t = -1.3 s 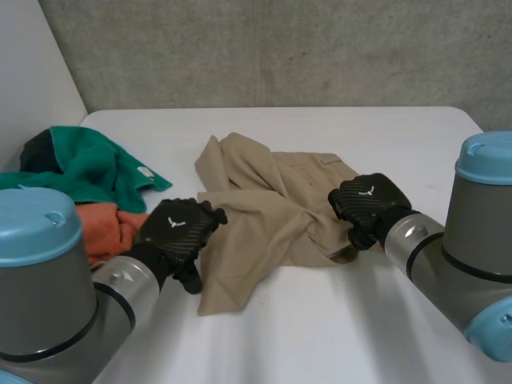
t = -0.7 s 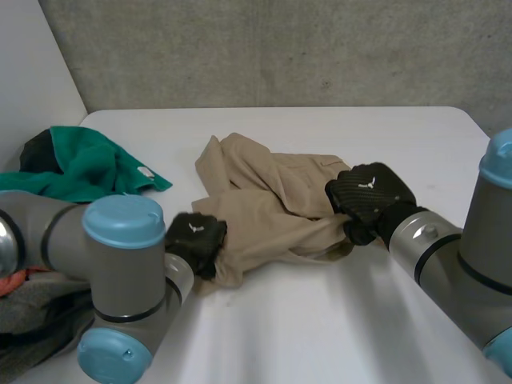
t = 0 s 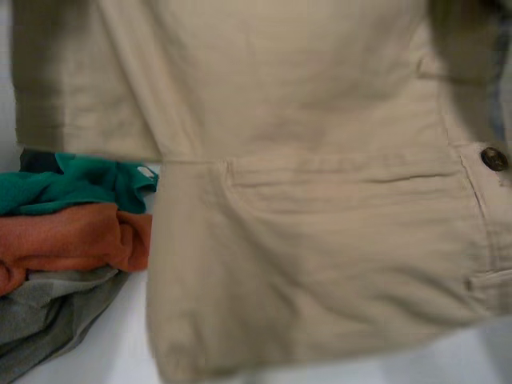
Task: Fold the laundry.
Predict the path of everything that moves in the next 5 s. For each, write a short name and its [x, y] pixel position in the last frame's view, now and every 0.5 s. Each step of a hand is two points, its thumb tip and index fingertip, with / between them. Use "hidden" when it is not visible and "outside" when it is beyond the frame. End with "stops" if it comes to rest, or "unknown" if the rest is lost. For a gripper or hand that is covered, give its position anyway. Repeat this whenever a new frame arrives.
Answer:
khaki shorts: [288, 160] [278, 206] [268, 252] [264, 245] [262, 242] [267, 249] [264, 232] [261, 215] [276, 288] [276, 258] [276, 229]
left robot hand: outside outside [162, 305]/[187, 229] [182, 307]/[200, 255] [191, 294]/[203, 264] [161, 240]/[175, 219] [169, 256]/[184, 235] [176, 272]/[193, 251] [184, 382]/[196, 374] [192, 288]/[210, 250] [200, 192]/[225, 125]
right robot hand: outside outside [390, 241]/[341, 191] [381, 245]/[346, 207] [375, 239]/[353, 212] [383, 208]/[362, 183] [370, 226]/[347, 201] [357, 245]/[332, 218] [384, 346]/[365, 330] [374, 279]/[354, 246] [365, 212]/[344, 162]

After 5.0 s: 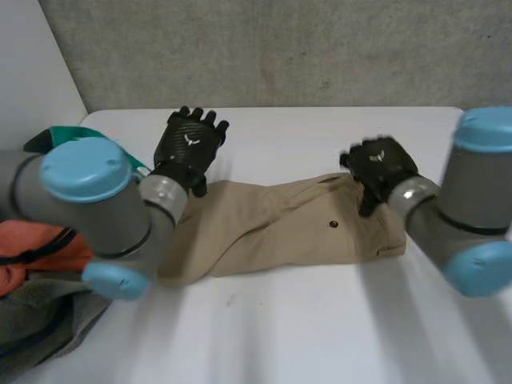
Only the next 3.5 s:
khaki shorts: [276, 229] [272, 225] [313, 229] [284, 242] [274, 245] [274, 245] [274, 245] [284, 223]
left robot hand: [200, 192]/[225, 125] [199, 246]/[225, 171] [191, 245]/[216, 168] [177, 228]/[196, 146] [235, 250]/[258, 179] [224, 243]/[248, 171] [249, 288]/[314, 197] [256, 278]/[323, 180]
right robot hand: [365, 212]/[344, 162] [377, 256]/[356, 226] [430, 221]/[410, 196] [313, 251]/[251, 205] [316, 247]/[281, 185] [353, 227]/[330, 160] [331, 281]/[316, 213] [340, 227]/[328, 191]

